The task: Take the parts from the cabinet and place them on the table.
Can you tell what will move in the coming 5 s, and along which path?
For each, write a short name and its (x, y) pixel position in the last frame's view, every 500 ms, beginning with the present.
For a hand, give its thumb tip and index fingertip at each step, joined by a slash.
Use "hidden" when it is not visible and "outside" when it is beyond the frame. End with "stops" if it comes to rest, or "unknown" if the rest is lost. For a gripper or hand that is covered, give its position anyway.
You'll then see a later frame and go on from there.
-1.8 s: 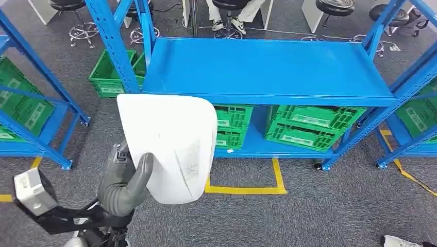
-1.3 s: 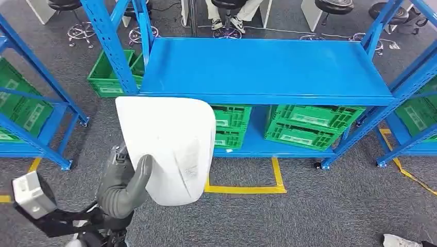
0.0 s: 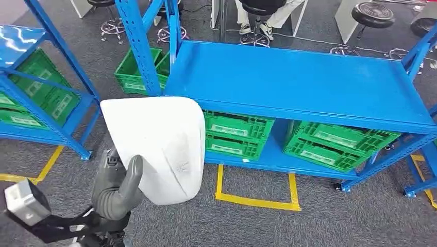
white side-mirror cover: (156, 147) (150, 147) (150, 146) (142, 147) (135, 147) (127, 148) (130, 146) (133, 146) (137, 144) (143, 144) (144, 141)
left robot hand: (137, 158)/(128, 134) (131, 158)/(122, 134) (132, 156)/(123, 132) (125, 157)/(116, 133) (119, 157)/(109, 134) (113, 158)/(102, 135) (116, 156)/(106, 133) (119, 156)/(109, 133) (122, 153)/(112, 130) (127, 152)/(117, 129) (128, 149)/(118, 126)

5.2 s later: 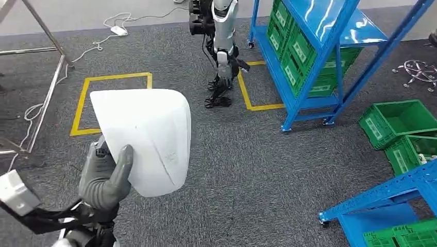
white side-mirror cover: (144, 140) (134, 139) (129, 141) (121, 144) (119, 149) (122, 158) (129, 157) (126, 152) (123, 139) (121, 135) (121, 134)
left robot hand: (128, 147)/(118, 124) (118, 147)/(108, 124) (113, 148)/(103, 126) (105, 153)/(95, 130) (103, 159)/(93, 137) (106, 169)/(96, 147) (113, 165)/(103, 143) (111, 160)/(101, 137) (109, 147)/(98, 125) (106, 144)/(96, 122) (106, 144)/(96, 122)

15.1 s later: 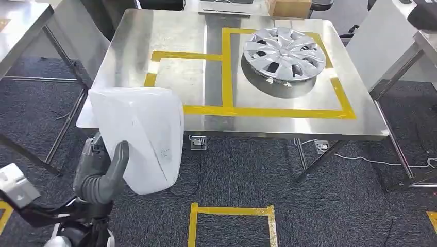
white side-mirror cover: (139, 138) (141, 137) (141, 136) (142, 136) (143, 135) (143, 135) (138, 133) (117, 120) (93, 98) (65, 84) (56, 82)
left robot hand: (123, 143)/(113, 121) (125, 143)/(114, 120) (125, 141)/(114, 119) (125, 140)/(115, 118) (126, 140)/(116, 118) (127, 139)/(117, 118) (124, 137)/(112, 116) (111, 124)/(94, 104) (95, 107)/(74, 86) (74, 96)/(64, 70) (68, 93)/(63, 69)
human hand on the left: outside outside (53, 11)/(50, 16) (44, 35)/(43, 41) (31, 75)/(30, 81) (27, 113)/(27, 119) (35, 143)/(38, 148) outside outside outside outside
human hand on the right: outside outside (114, 19)/(119, 24) (107, 20)/(111, 26) (89, 19)/(95, 24) (76, 29)/(82, 35) (70, 54)/(78, 59) (71, 65)/(79, 68) (65, 72)/(73, 75) (58, 68)/(67, 70) (56, 63)/(65, 68)

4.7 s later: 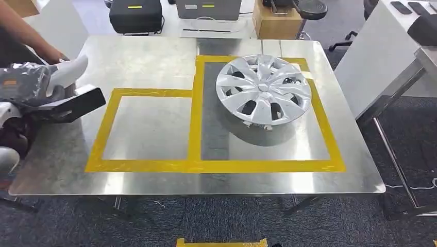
white side-mirror cover: (53, 79) (57, 84) (101, 94) (127, 105) (139, 113) (140, 121) (138, 122) (136, 123) (134, 126) stops
left robot hand: (66, 91)/(61, 65) (69, 95)/(64, 71) (123, 105)/(122, 84) (151, 117)/(152, 98) (156, 121)/(161, 97) (155, 121)/(160, 95) (124, 107)/(125, 83) outside outside outside outside
human hand on the left: outside outside (20, 101)/(24, 108) (12, 85)/(16, 92) (14, 77)/(17, 83) (18, 75)/(20, 82) (15, 78)/(17, 84) (14, 79)/(15, 85) (13, 79)/(14, 85) (16, 85)/(16, 91) (41, 95)/(39, 104)
human hand on the right: (56, 66)/(66, 68) (56, 61)/(64, 68) (70, 35)/(76, 41) (70, 23)/(75, 28) (70, 25)/(74, 29) outside (64, 24)/(68, 29) (61, 23)/(66, 28) (58, 22)/(62, 27) (59, 25)/(64, 30) outside

